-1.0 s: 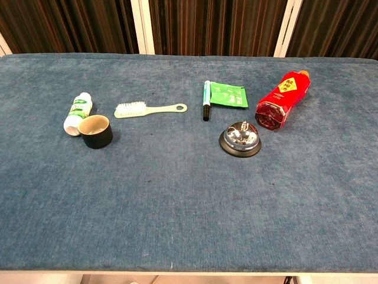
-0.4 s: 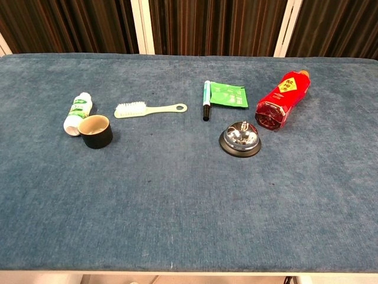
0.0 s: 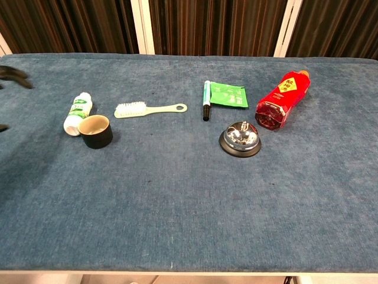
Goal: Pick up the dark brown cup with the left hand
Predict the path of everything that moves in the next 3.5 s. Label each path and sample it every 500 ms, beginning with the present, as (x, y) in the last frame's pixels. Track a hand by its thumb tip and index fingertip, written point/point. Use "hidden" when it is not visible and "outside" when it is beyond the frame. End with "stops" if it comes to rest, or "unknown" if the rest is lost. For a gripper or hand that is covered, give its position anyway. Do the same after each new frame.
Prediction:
dark brown cup: (96, 131) (96, 131) (96, 131) (96, 131) (96, 131) (93, 133) (91, 119) (93, 82)
white bottle with green label: (78, 114) (78, 114) (78, 114) (76, 114) (74, 113) (73, 113) stops
left robot hand: (8, 127)/(32, 87) (79, 127)/(101, 89) (97, 143)/(118, 107) (97, 151)/(116, 116) (97, 147)/(113, 113) (98, 145)/(111, 122) (96, 130)/(109, 109) (99, 95)/(113, 72)

